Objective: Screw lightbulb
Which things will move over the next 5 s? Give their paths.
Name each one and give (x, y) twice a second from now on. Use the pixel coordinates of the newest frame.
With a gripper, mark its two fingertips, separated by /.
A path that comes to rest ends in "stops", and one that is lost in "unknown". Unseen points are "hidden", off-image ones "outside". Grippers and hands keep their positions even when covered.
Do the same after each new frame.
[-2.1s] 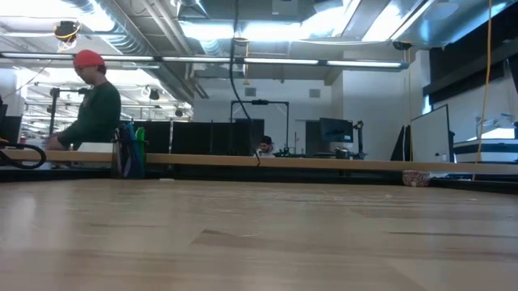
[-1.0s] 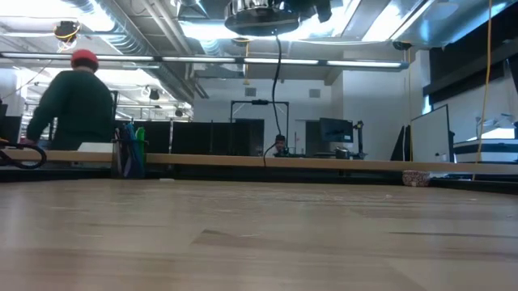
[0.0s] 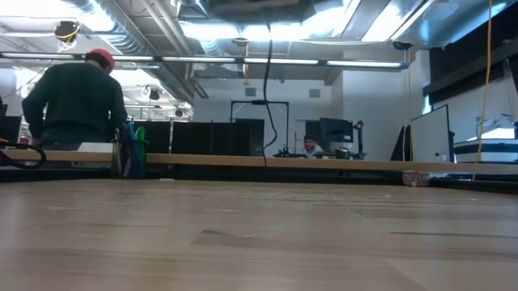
white light bulb: hidden (236, 8) (231, 57) (236, 75) (239, 86) (241, 86) (251, 91) (254, 95) (263, 97) (263, 100) (261, 101)
chrome lamp socket base: (259, 5) (261, 97) (252, 148) (245, 165) (237, 167) (239, 167) (246, 167) (252, 169) (260, 169) (261, 169) (260, 157)
robot's left gripper: outside (206, 23)/outside (199, 77)/(192, 42) (188, 98)/(180, 68) (192, 97)/(186, 73) (194, 125)/(190, 114) (216, 155)/(226, 148) (230, 142)/(249, 137) (241, 166)/(267, 169) (254, 160)/(278, 163) (256, 166)/(276, 167)
robot's right gripper: outside (241, 93)/(249, 99) (231, 152)/(243, 152) (224, 167)/(243, 165) (250, 102)/(268, 113) (320, 10)/(314, 49) (317, 58)/(315, 75) (297, 19)/(298, 39) (291, 20)/(294, 39) (299, 17)/(293, 40) (299, 23)/(294, 45)

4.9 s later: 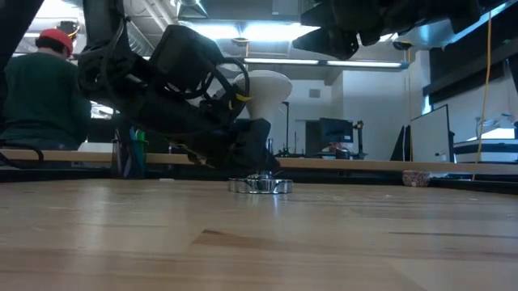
chrome lamp socket base: (261, 169) (258, 110) (256, 52) (254, 5) hidden hidden hidden hidden (261, 1) hidden hidden
robot's left gripper: (256, 166)/(278, 167) (266, 153)/(278, 152) (267, 63)/(278, 58) outside outside outside outside outside outside outside outside
robot's right gripper: (300, 21)/(294, 44) (298, 24)/(294, 46) outside/(284, 14) outside outside outside outside outside outside outside outside

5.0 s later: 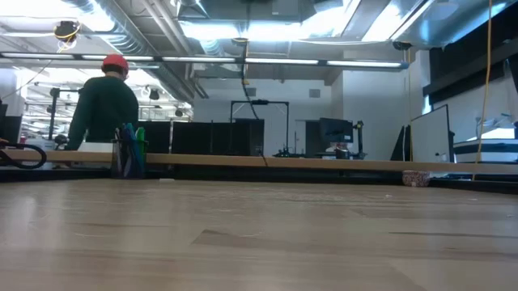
chrome lamp socket base: hidden hidden hidden hidden (248, 4) (244, 6) (259, 2) hidden hidden (251, 6) hidden

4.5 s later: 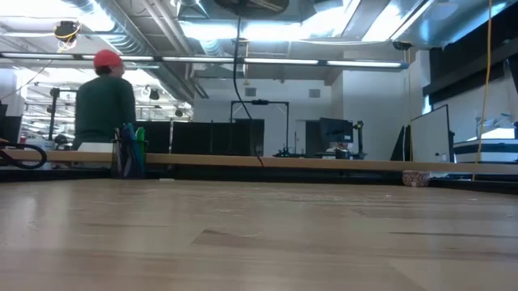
chrome lamp socket base: (251, 6) hidden hidden hidden (234, 8) hidden hidden hidden hidden (244, 5) hidden

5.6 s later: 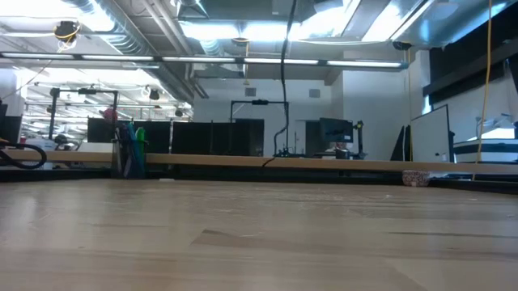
white light bulb: hidden hidden hidden hidden hidden hidden hidden (342, 116) (347, 129) (355, 150) (362, 167)
chrome lamp socket base: hidden hidden (243, 9) (240, 10) hidden hidden hidden (247, 167) stops
robot's left gripper: outside outside outside outside outside outside (274, 97)/(283, 90) (268, 158)/(278, 159) (258, 145)/(273, 144) (227, 122)/(236, 120) (228, 92)/(235, 83)
robot's right gripper: outside outside outside outside outside outside (303, 31)/(305, 37) (335, 137)/(336, 139) (359, 160)/(359, 163) (371, 189)/(371, 189) (384, 167)/(383, 170)

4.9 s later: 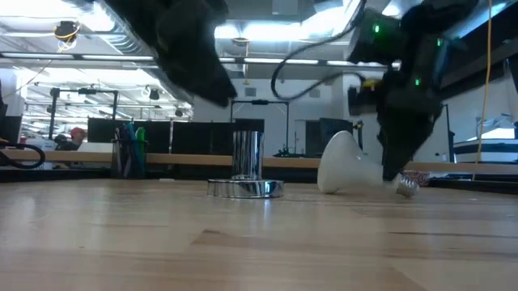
white light bulb: (362, 167) (365, 165) (368, 164) (373, 163) (378, 162) stops
robot's left gripper: (228, 107)/(236, 101) (218, 56)/(217, 42) (172, 57)/(168, 40) (158, 60)/(136, 38) (152, 65)/(136, 44) (143, 73)/(128, 53) (143, 75)/(130, 57) stops
robot's right gripper: (382, 181)/(381, 183) (366, 97)/(365, 108) (369, 68)/(367, 82) (395, 52)/(380, 71) (422, 37)/(405, 59) (418, 59)/(402, 79) (419, 65)/(402, 84) (406, 69)/(397, 86) stops

